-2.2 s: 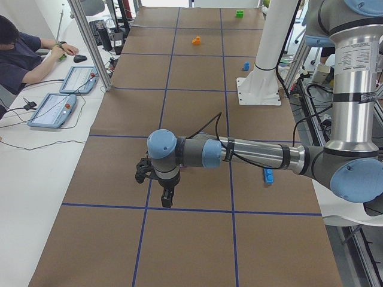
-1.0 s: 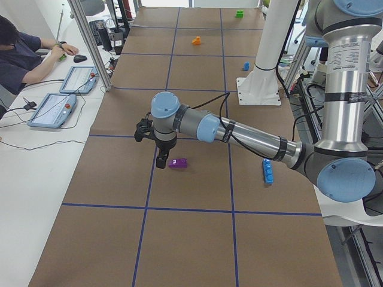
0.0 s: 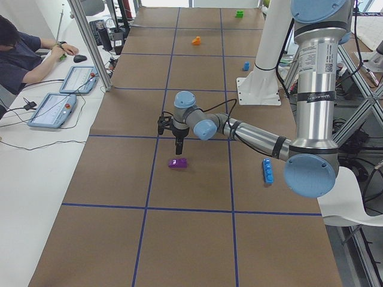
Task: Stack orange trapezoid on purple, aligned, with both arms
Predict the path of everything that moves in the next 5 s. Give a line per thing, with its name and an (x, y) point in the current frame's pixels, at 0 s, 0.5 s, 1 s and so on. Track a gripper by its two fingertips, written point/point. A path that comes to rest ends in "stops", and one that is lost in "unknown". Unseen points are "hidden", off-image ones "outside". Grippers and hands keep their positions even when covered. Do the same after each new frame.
purple trapezoid block: (178, 163) (178, 163) (178, 163) (178, 161) (180, 153) (177, 128) (174, 101) (173, 86) (175, 86) stops
robot's left gripper: (178, 154)/(179, 140) (177, 164)/(179, 150) (180, 168)/(181, 154) (182, 168)/(183, 158) (185, 154)/(185, 148) (180, 121)/(181, 116) (174, 95)/(176, 92) (176, 88)/(178, 85) (179, 88)/(181, 85) (178, 89)/(180, 86) (176, 88)/(182, 81)

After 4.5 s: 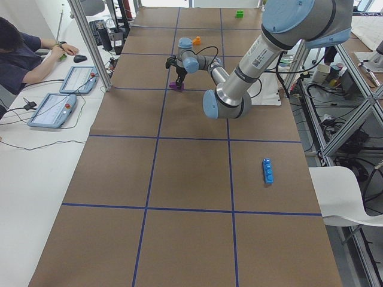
robot's left gripper: (178, 89)/(180, 86) (176, 87)/(182, 80) (173, 77)/(178, 69) (175, 67)/(179, 59) (174, 66)/(179, 58) (174, 66)/(179, 58) (174, 68)/(179, 60) (175, 70)/(180, 62) (175, 70)/(179, 62) (173, 73)/(177, 64) (165, 93)/(170, 83)
robot's right gripper: (186, 2)/outside (186, 2)/outside (186, 6)/(186, 2) (190, 19)/(190, 15) (194, 35)/(195, 30) (197, 41)/(198, 36) (197, 44)/(197, 39) (197, 45)/(197, 41) (198, 45)/(198, 42) (194, 43)/(194, 42) (181, 45)/(182, 43)

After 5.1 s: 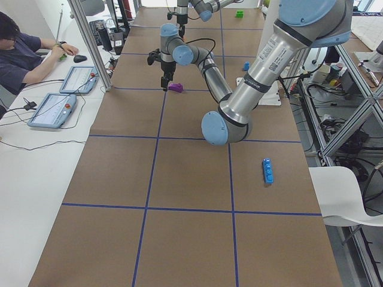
orange trapezoid block: hidden hidden (174, 66) (177, 75) (178, 79) (177, 80) (178, 81) stops
robot's left gripper: (163, 97)/(169, 87) (152, 127)/(160, 116) (151, 142)/(160, 130) (152, 146)/(161, 134) (152, 147)/(161, 135) (152, 147)/(161, 135) (152, 148)/(161, 136) (152, 149)/(161, 137) stops
robot's right gripper: (180, 46)/(181, 44) (175, 59)/(177, 57) (174, 74)/(177, 71) (177, 79)/(180, 76) (177, 84)/(180, 81) (178, 84)/(180, 81) stops

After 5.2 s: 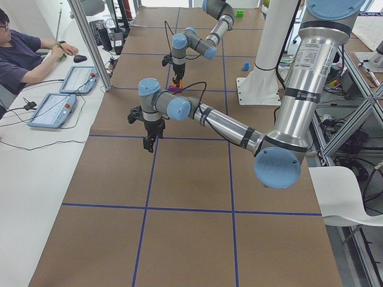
robot's left gripper: (151, 152)/(160, 139) (150, 152)/(160, 140) (149, 152)/(159, 139) (151, 171)/(161, 156) (152, 183)/(162, 166) (156, 194)/(165, 175) (165, 205)/(172, 185) (173, 207)/(178, 187) stops
robot's right gripper: (178, 88)/(180, 85) (176, 89)/(179, 84) (171, 79)/(176, 72) (170, 52)/(174, 46) (171, 26)/(172, 20) (178, 17)/(179, 11) (181, 11)/(182, 6) (184, 10)/(185, 6) (188, 7)/(189, 3) (192, 5)/(193, 1) (192, 5)/(193, 1)

